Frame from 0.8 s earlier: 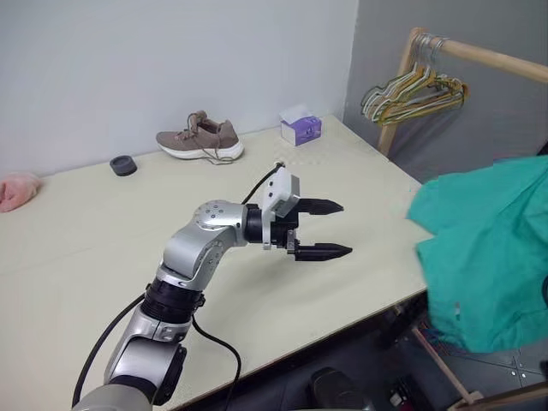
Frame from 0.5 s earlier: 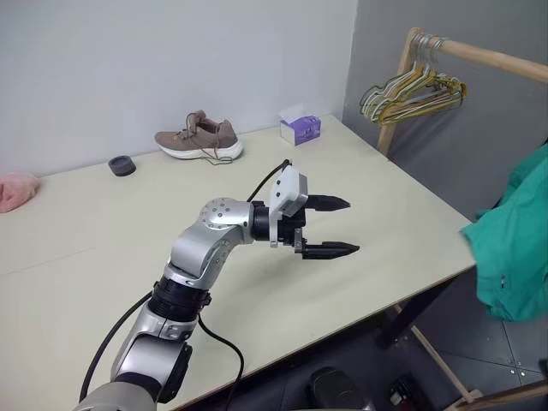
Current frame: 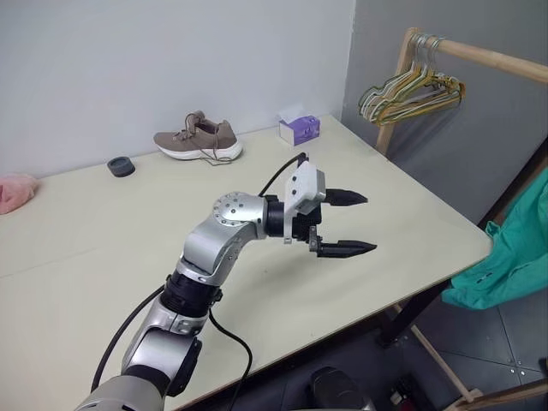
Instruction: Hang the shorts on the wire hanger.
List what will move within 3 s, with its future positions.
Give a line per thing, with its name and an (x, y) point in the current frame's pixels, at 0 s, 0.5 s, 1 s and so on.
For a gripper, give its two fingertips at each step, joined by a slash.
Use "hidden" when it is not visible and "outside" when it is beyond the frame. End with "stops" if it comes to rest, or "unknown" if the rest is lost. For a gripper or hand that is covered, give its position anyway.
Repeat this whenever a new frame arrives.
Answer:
teal green shorts: (516, 260) (518, 276) (522, 292) (517, 272) (515, 265) (516, 288) (516, 309)
left gripper: (368, 199)/(377, 247) (369, 197)/(379, 244) (367, 195)/(376, 242) (358, 196)/(368, 242) (305, 181)/(328, 217) (185, 182)/(233, 193) (115, 215)/(169, 213)
right gripper: outside outside outside outside outside (341, 185)/(378, 171) (297, 203)/(323, 185)

